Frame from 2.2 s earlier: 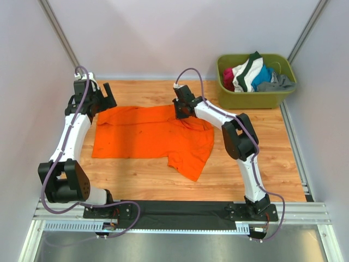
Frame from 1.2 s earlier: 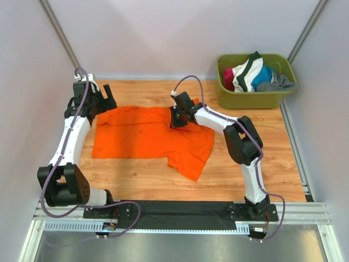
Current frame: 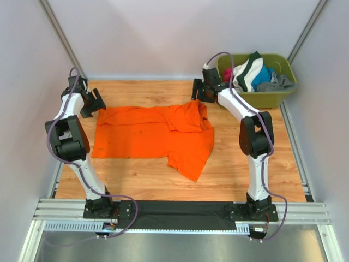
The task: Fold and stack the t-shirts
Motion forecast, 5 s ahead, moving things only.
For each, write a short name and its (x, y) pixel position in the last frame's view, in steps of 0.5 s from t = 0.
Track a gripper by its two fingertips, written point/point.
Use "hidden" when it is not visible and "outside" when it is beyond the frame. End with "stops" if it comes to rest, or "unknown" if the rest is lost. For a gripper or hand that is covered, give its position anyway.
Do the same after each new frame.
robot's left gripper: (94, 116)/(106, 109) (99, 113)/(104, 111) (100, 111)/(103, 110) (98, 113)/(101, 112) (96, 113)/(98, 112) (95, 113)/(97, 113) (95, 113)/(97, 112) (94, 112)/(97, 112) (94, 112)/(97, 111) (98, 94)/(108, 92) (95, 94)/(108, 89)
robot's right gripper: (193, 99)/(204, 100) (194, 102)/(204, 103) (196, 106)/(203, 106) (198, 111)/(201, 111) (201, 114)/(204, 114) (202, 99)/(203, 99) (202, 106)/(202, 106) (208, 105)/(208, 105) (208, 105)/(208, 105) (198, 87)/(204, 88) (196, 107)/(204, 110)

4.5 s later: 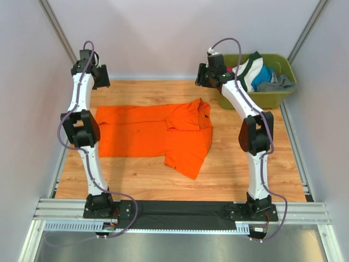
robot's left gripper: (97, 89)/(108, 86) (94, 103)/(106, 97) (92, 122)/(101, 115) (94, 123)/(100, 117) (97, 120)/(98, 119) stops
robot's right gripper: (197, 83)/(204, 84) (197, 113)/(205, 116) (198, 119)/(206, 122) (198, 119)/(205, 122) (197, 122)/(204, 125) (195, 124)/(202, 126) (195, 125)/(201, 127) (196, 128)/(200, 129) (199, 130)/(201, 130) (200, 130)/(200, 130) (199, 123)/(200, 123)

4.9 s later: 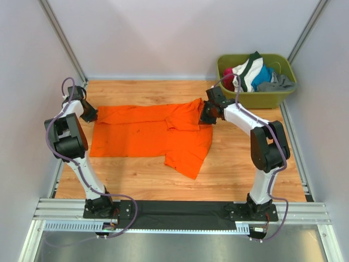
robot's left gripper: (96, 119)/(96, 119) (96, 119)/(96, 119) (96, 119)/(96, 119) (95, 117)/(95, 117) (94, 115)/(94, 115) (93, 116)/(93, 116) (93, 116)/(93, 116) (88, 123)/(97, 116) (109, 99)/(110, 98) (112, 107)/(112, 107) (114, 110)/(114, 110)
robot's right gripper: (200, 123)/(200, 123) (196, 127)/(202, 129) (197, 129)/(200, 130) (198, 129)/(198, 129) (197, 125)/(197, 125) (198, 135)/(198, 135) (198, 140)/(198, 140) (194, 133)/(202, 136) (191, 107)/(193, 107) stops

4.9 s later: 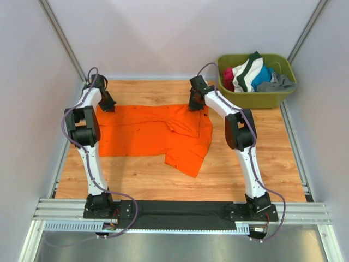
orange t-shirt: (155, 134) (154, 129) stops
robot's left gripper: (114, 111)/(114, 111) (116, 102)/(116, 102) (90, 86)/(102, 77) (87, 155)/(95, 143) (88, 154)/(92, 145) (88, 147)/(90, 141) (90, 146)/(91, 142) (90, 143)/(90, 143) (89, 144)/(89, 144) (89, 146)/(89, 146) (88, 146)/(88, 146)
robot's right gripper: (192, 110)/(193, 110) (190, 104)/(192, 105) (188, 75)/(205, 77) (200, 151)/(216, 157) (191, 154)/(204, 161) (190, 154)/(203, 160) (189, 152)/(202, 159) (189, 158)/(201, 164) (185, 162)/(196, 166) (185, 164)/(192, 166) (191, 166)/(191, 166)

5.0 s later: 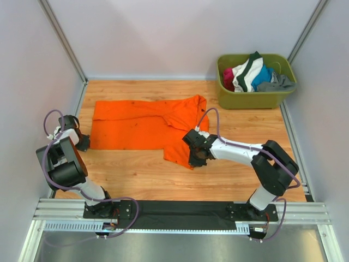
orange t-shirt: (152, 128) (150, 127) (149, 126) (148, 122) (147, 120) stops
robot's left gripper: (88, 147)/(88, 147) (84, 144)/(84, 144) (83, 142)/(83, 142) (82, 133)/(82, 133) (81, 124)/(81, 124) (82, 123)/(82, 123) (83, 119)/(83, 119) (87, 117)/(87, 117) (87, 117)/(87, 117) (88, 116)/(88, 116) (84, 112)/(93, 101)
robot's right gripper: (192, 166)/(192, 166) (194, 156)/(194, 156) (189, 140)/(189, 140) (193, 124)/(193, 124) (192, 117)/(192, 117) (194, 109)/(194, 109) (193, 112)/(193, 112) (194, 111)/(194, 111) (196, 113)/(196, 113) (196, 113)/(196, 113) (186, 103)/(201, 104)

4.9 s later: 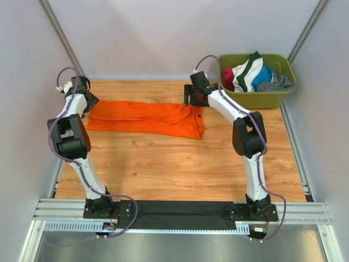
orange t-shirt: (147, 118) (147, 118) (147, 118) (147, 118) (148, 118) (148, 118) (149, 118) (147, 121) (142, 131) stops
robot's left gripper: (84, 115)/(94, 105) (91, 116)/(99, 102) (99, 124)/(105, 111) (101, 113)/(106, 100) (99, 105)/(107, 93) (112, 86)/(125, 78) (111, 111)/(124, 105) (112, 122)/(124, 114) (113, 147)/(124, 136) (128, 171)/(140, 161) (123, 151)/(137, 143)
robot's right gripper: (187, 105)/(200, 106) (181, 104)/(197, 108) (178, 106)/(194, 111) (177, 104)/(193, 108) (176, 108)/(192, 113) (175, 113)/(189, 120) (175, 117)/(189, 124) (174, 113)/(188, 118) (168, 104)/(182, 109) (163, 101)/(176, 105) (162, 94)/(175, 99)

